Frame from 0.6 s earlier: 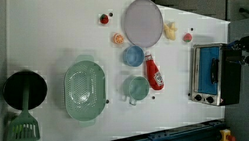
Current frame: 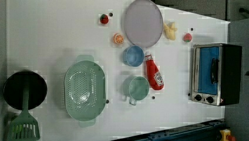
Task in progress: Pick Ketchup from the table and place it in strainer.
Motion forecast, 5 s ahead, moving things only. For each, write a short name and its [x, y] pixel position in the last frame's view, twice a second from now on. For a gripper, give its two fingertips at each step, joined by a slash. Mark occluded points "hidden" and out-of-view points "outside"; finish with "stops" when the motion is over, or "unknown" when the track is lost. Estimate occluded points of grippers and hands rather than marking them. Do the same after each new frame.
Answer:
red ketchup bottle: [154, 73] [154, 73] [154, 73] [154, 73] [154, 73] [154, 72] [155, 71] [169, 71] [157, 78] [124, 90] [106, 93]
black two-finger gripper: outside outside [177, 76]/[184, 76] [172, 76]/[180, 76] [156, 79]/[165, 79] [149, 79]/[158, 79] [149, 79]/[157, 79] [163, 80]/[171, 81] [149, 90]/[158, 91] [116, 104]/[124, 105] [101, 104]/[110, 105]

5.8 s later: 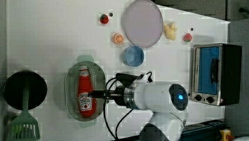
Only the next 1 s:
black two-finger gripper: [88, 94]/[97, 94] [138, 76]/[150, 83] [184, 59]/[199, 73]

